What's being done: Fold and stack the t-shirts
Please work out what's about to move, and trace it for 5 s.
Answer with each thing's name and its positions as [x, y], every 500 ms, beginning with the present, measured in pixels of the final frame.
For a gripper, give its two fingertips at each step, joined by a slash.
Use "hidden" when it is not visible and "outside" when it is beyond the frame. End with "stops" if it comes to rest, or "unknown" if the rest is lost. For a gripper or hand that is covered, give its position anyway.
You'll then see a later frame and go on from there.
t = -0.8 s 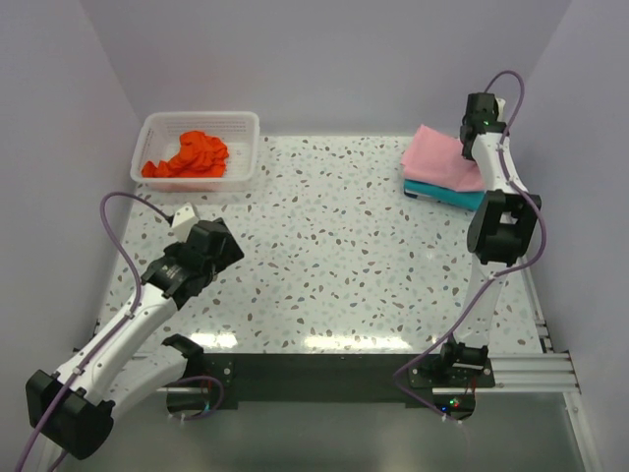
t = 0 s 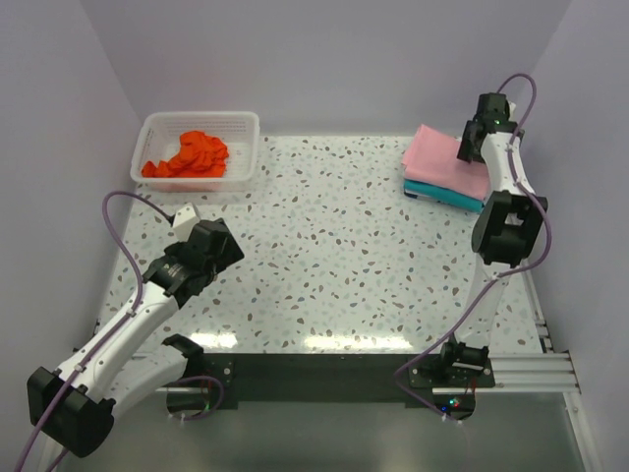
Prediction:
robot's right gripper: [471, 160]/[504, 167] [450, 131]/[483, 139] [429, 147]/[457, 156] [439, 147]/[468, 155] [429, 153]/[456, 158] [443, 133]/[472, 140] [459, 145]/[487, 155] [460, 150]/[486, 162] [465, 138]/[492, 151] [458, 136]/[487, 148] [407, 189]/[441, 196]

